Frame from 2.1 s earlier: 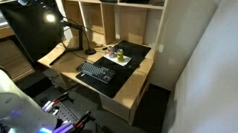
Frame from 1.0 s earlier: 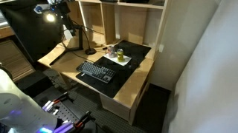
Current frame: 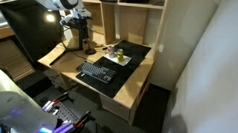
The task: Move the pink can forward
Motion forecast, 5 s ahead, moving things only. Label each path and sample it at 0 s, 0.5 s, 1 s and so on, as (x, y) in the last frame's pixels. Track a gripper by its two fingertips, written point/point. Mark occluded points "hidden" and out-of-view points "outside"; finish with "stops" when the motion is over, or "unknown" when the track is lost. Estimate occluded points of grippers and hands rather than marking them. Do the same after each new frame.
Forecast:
gripper: (87, 43)/(88, 38) (99, 42)/(102, 36) (100, 45)/(103, 39) (105, 48)/(109, 42) (107, 47)/(112, 42) (106, 48)/(110, 43) (108, 51)/(112, 46) (108, 51)/(111, 46) (109, 48)/(113, 42) (109, 51)/(113, 46) (111, 51)/(116, 46)

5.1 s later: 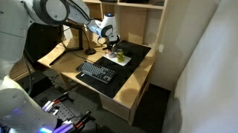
pink can: (111, 52) (111, 52) (112, 52) (112, 51) (108, 49) (99, 51) (100, 57) stops
gripper: (111, 51)/(116, 46) (109, 51)/(114, 46) (110, 51)/(114, 46) (111, 51)/(114, 48) (109, 46)/(111, 43) (98, 49)/(99, 45) (99, 56)/(100, 52) (99, 57)/(101, 52) (96, 60)/(100, 53) (98, 59)/(102, 53) (106, 51)/(109, 44)

